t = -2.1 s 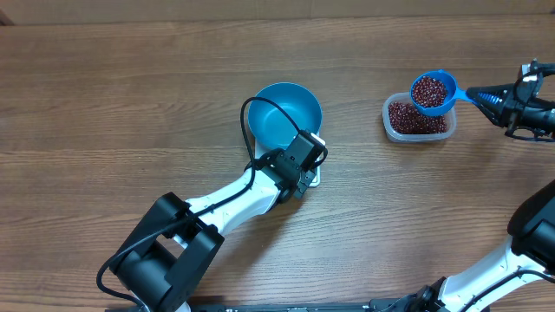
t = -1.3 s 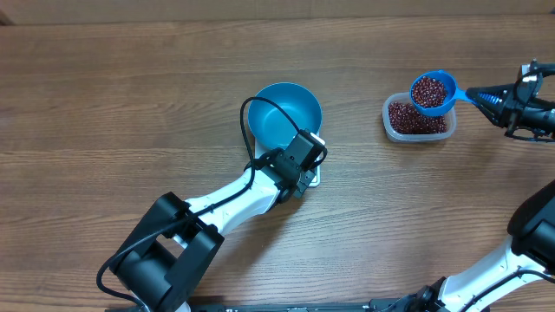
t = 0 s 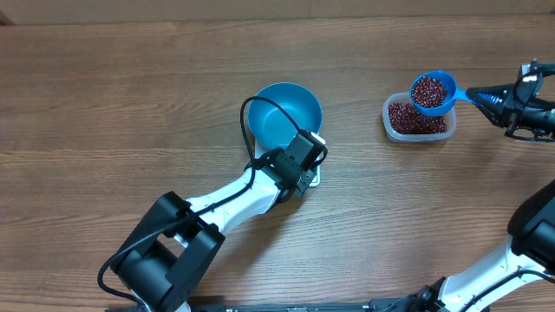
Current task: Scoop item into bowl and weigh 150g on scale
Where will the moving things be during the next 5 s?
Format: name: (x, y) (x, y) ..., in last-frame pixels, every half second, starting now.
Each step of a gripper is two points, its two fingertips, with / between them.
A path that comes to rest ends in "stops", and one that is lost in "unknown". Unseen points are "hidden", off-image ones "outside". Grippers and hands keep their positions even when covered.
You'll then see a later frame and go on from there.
robot's left gripper: (294, 166)/(294, 166) (294, 167)/(294, 167) (294, 167)/(294, 167) (294, 168)/(294, 168) (291, 168)/(291, 168) (287, 175)/(287, 175) (265, 151)/(303, 179) (262, 155)/(300, 183) (248, 161)/(287, 186) (254, 166)/(292, 195) (256, 174)/(292, 200)

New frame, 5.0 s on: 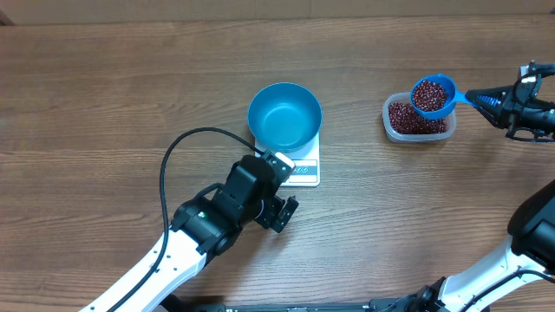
blue measuring scoop: (441, 96) (441, 97) (441, 97) (438, 95) (414, 78) (359, 64) (322, 62) (307, 80) (306, 95) (305, 102) (303, 103)
robot's right gripper: (467, 97)/(467, 97) (467, 97)/(467, 97) (467, 97)/(467, 97) (467, 96)/(467, 96) (433, 77)/(433, 77) (382, 55)/(382, 55) (335, 55)/(336, 55) (321, 74)/(321, 74) (314, 88)/(314, 88) (313, 86)/(313, 86) (300, 94)/(300, 94)

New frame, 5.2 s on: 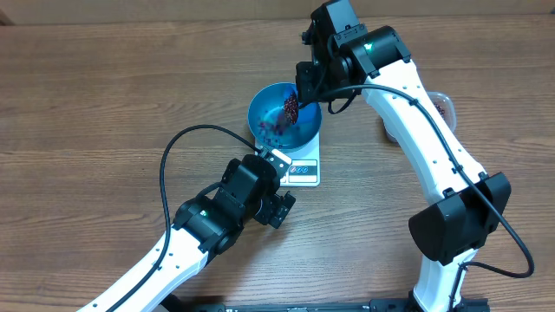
blue measuring scoop: (302, 104) (302, 103) (296, 110) (293, 110) (291, 110) (289, 109) (289, 109) hidden hidden hidden hidden
robot's right gripper: (303, 93)/(303, 93) (305, 92)/(305, 92) (295, 98)/(295, 98) (299, 95)/(299, 95) (297, 96)/(297, 96) (297, 95)/(297, 95) (298, 94)/(298, 94) (294, 89)/(294, 89) (305, 74)/(305, 74) (381, 55)/(381, 55) (454, 65)/(455, 65)

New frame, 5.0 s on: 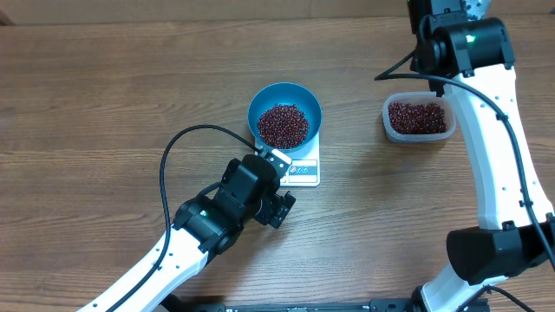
robot's right gripper: (454, 62)/(455, 62) (431, 102)/(431, 102) (419, 103)/(419, 103) (417, 98)/(418, 98) (414, 106)/(414, 106) (396, 110)/(396, 110) (395, 110)/(395, 110) (405, 108)/(405, 108) (405, 110)/(405, 110) (411, 109)/(411, 109) (415, 112)/(415, 112)

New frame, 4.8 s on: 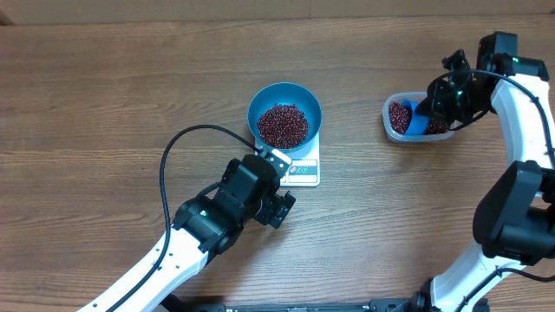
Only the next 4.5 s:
blue measuring scoop: (418, 115) (416, 115) (421, 116) (421, 115) (432, 114) (431, 113) (426, 104) (421, 93) (374, 96) (344, 103)
robot's right gripper: (417, 112)/(417, 112) (413, 113)/(413, 113) (428, 117)/(428, 117) (430, 117)/(430, 117) (449, 115)/(449, 115) (446, 113)/(446, 114) (443, 108)/(443, 108) (438, 98)/(438, 98) (388, 99)/(388, 100) (363, 105)/(363, 105)

